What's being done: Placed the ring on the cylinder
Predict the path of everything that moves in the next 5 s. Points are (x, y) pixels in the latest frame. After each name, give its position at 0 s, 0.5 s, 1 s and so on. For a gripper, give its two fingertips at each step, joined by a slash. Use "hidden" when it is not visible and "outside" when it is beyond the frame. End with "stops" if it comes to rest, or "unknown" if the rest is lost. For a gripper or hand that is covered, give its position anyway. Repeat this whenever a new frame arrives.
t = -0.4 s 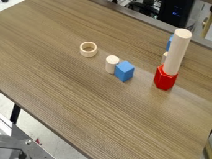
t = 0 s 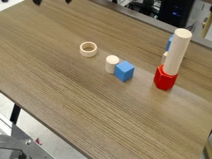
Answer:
wooden ring: (88, 49) (88, 49) (88, 49) (88, 49) (88, 49) (90, 46) (96, 33) (111, 13) (139, 4) (164, 2) (171, 11)
black robot gripper: (38, 5)/(68, 3) (51, 22)/(79, 21) (64, 39)/(91, 40) (72, 47)/(97, 49) (75, 50)/(99, 52) (79, 49)/(102, 51) (85, 36)/(107, 36) (99, 16)/(123, 14) (126, 7)/(153, 6) (150, 3)/(179, 5) (157, 12)/(185, 15)

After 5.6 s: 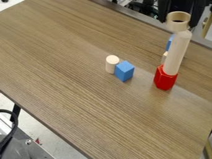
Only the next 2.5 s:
wooden ring: (178, 21) (180, 27) (180, 31) (180, 31) (186, 24) (187, 23)
black robot gripper: (162, 23)/(192, 27) (164, 28)/(193, 33) (164, 33)/(194, 39) (164, 33)/(194, 39) (170, 26)/(201, 31) (171, 25)/(201, 30)

